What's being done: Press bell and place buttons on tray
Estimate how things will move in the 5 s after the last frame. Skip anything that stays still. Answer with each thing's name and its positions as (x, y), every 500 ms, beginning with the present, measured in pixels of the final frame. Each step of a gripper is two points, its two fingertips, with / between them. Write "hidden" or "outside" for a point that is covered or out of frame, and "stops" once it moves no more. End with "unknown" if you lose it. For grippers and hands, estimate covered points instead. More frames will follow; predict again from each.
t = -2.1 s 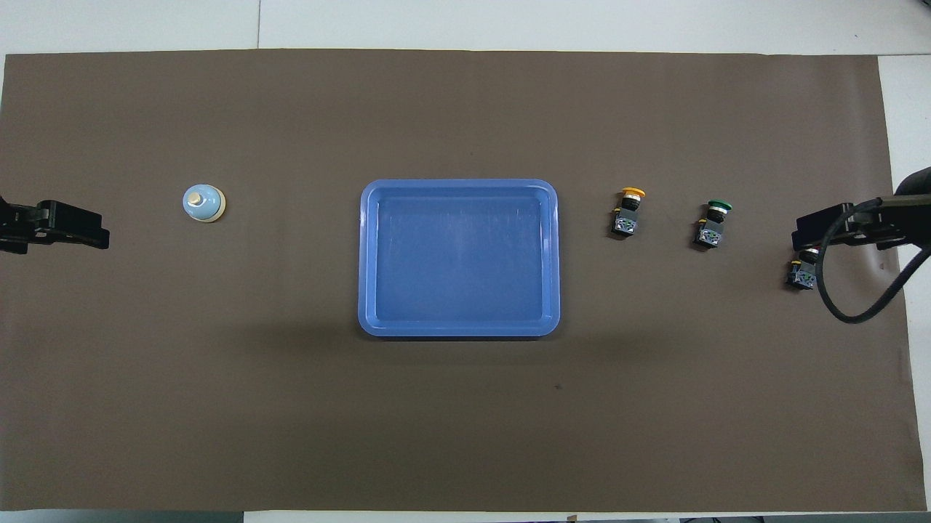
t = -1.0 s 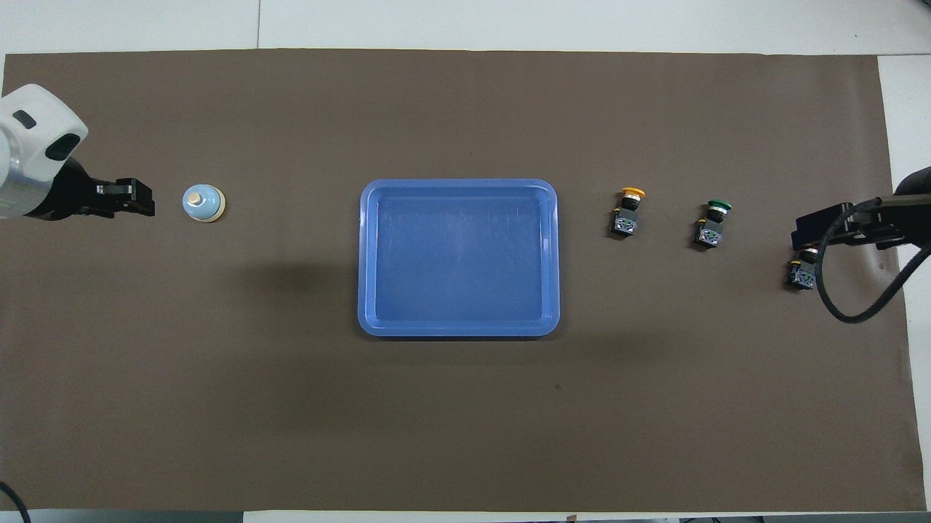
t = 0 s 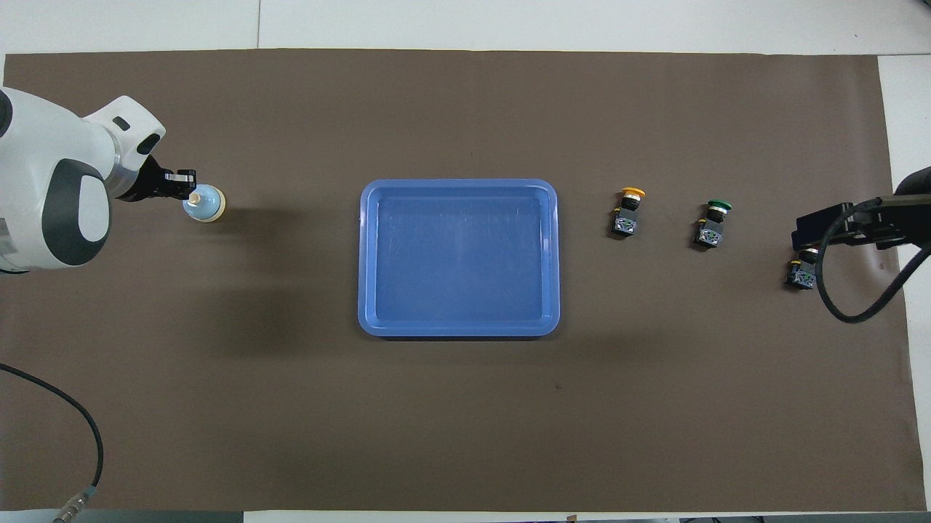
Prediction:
robot's left gripper: (181, 191)/(180, 191) (189, 190)/(188, 190) (182, 193)/(181, 193) (143, 194)/(103, 197) (96, 224)/(17, 230) (84, 238)/(2, 244) (93, 243)/(12, 248) (95, 251)/(15, 256) stops
robot's right gripper: (877, 239)/(799, 241) (877, 239)/(799, 241) (877, 240)/(799, 241) (877, 242)/(798, 243) (866, 242)/(787, 243) (782, 236)/(710, 232) (703, 225)/(644, 220) (673, 224)/(622, 219) (655, 218)/(606, 214) (650, 220)/(601, 216) (636, 219)/(610, 217)

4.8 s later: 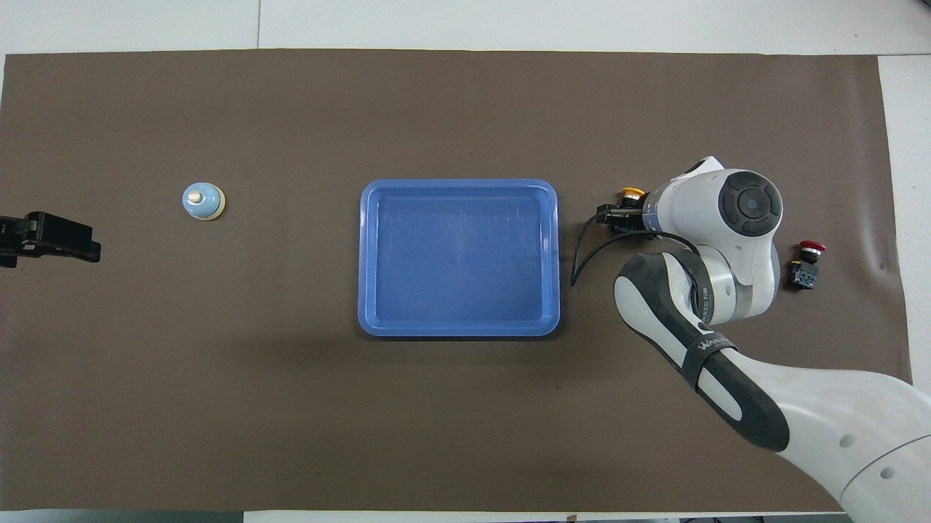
yellow push button: (627, 212) (627, 211) (632, 194) (509, 221) (502, 238) hidden (508, 244) stops
robot's right gripper: (643, 220)/(605, 217) (634, 218)/(612, 216) (628, 194)/(604, 192) (526, 228)/(502, 223) (512, 247)/(490, 242) (515, 252)/(494, 248) (538, 248)/(488, 234) (642, 207)/(588, 188) (748, 205)/(693, 190) (736, 220)/(687, 205) (731, 232)/(683, 217)

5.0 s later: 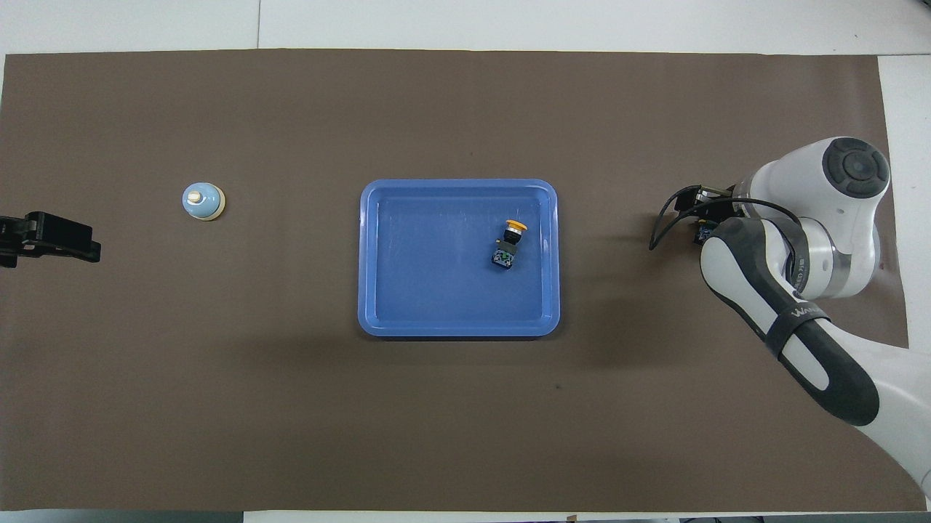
green push button: (711, 224) (710, 222) (701, 216) (640, 206) (515, 216) hidden hidden hidden (458, 260) stops
robot's right gripper: (731, 232)/(683, 217) (717, 231)/(692, 223) (712, 227)/(691, 221) (637, 208)/(613, 203) (518, 249)/(495, 243) (476, 257)/(453, 252) (470, 263)/(449, 258) (478, 268)/(437, 256) (514, 247)/(462, 227) (676, 200)/(618, 178) (801, 205)/(742, 185)

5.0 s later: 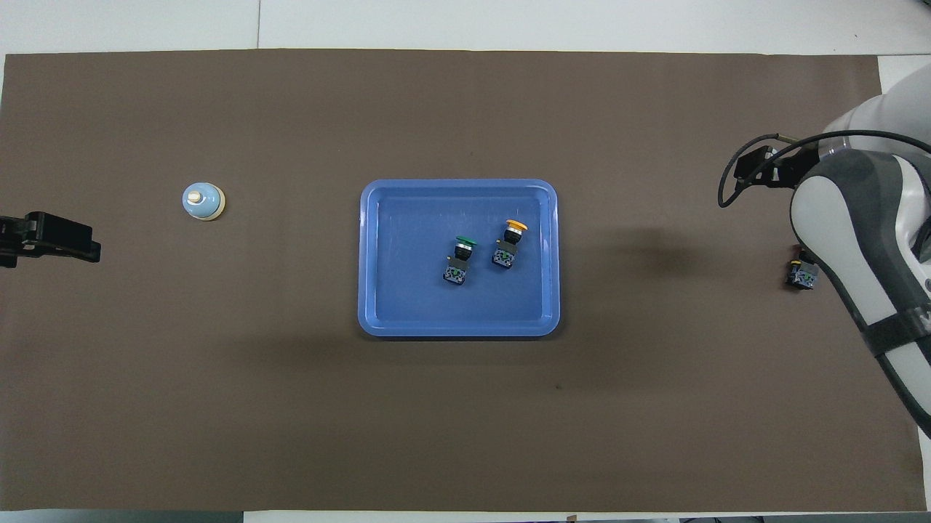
red push button: (804, 266) (804, 266) (804, 266) (804, 266) (802, 264) (787, 247) (722, 217) (508, 231) hidden hidden hidden
robot's right gripper: (798, 203)/(739, 184) (837, 248)/(783, 228) (844, 269)/(793, 250) (828, 277)/(779, 259) (811, 272)/(788, 264) (794, 258)/(771, 253) (676, 222)/(651, 218) (511, 245)/(485, 241) (437, 262)/(413, 259) (420, 265)/(396, 263) (422, 271)/(400, 270)

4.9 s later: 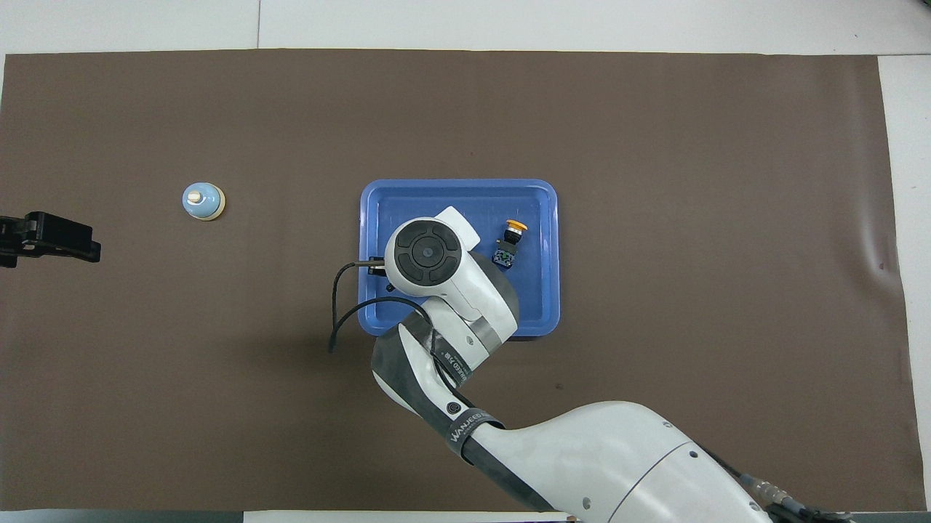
robot's left gripper: (88, 252)/(8, 258) (88, 252)/(8, 258) (88, 252)/(8, 258) (88, 252)/(8, 258) (88, 252)/(8, 258) (88, 252)/(8, 258) (90, 248)/(10, 254) (126, 226)/(117, 227) (186, 210)/(186, 210) (181, 196)/(180, 196) (188, 193)/(188, 193)
robot's right gripper: (422, 272)/(400, 270) (434, 276)/(392, 271) (473, 245)/(416, 230) (607, 189)/(545, 170) (733, 167)/(666, 168) (870, 191)/(793, 198) (903, 228)/(822, 232) (900, 228)/(819, 232) stops

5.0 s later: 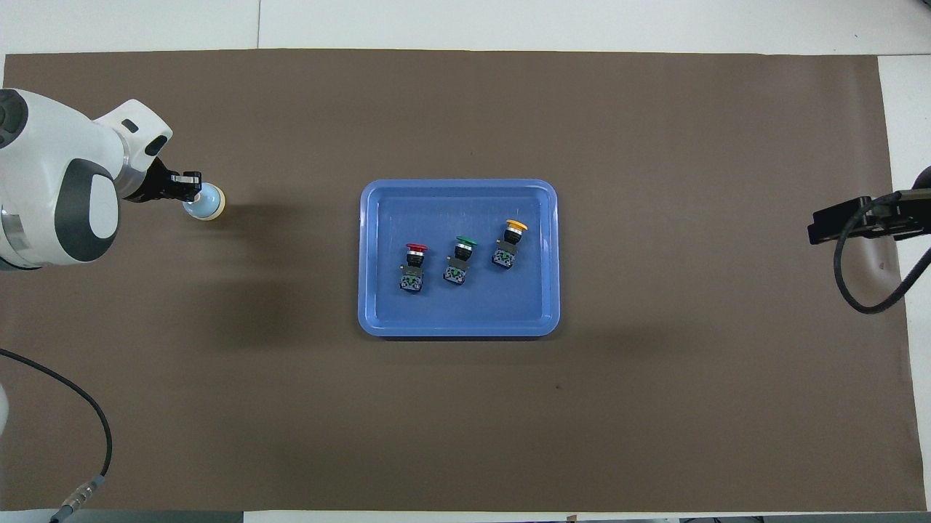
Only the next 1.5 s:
robot's left gripper: (188, 192)/(188, 192) (183, 197)/(183, 197) (140, 202)/(123, 204) (111, 230)/(37, 237)

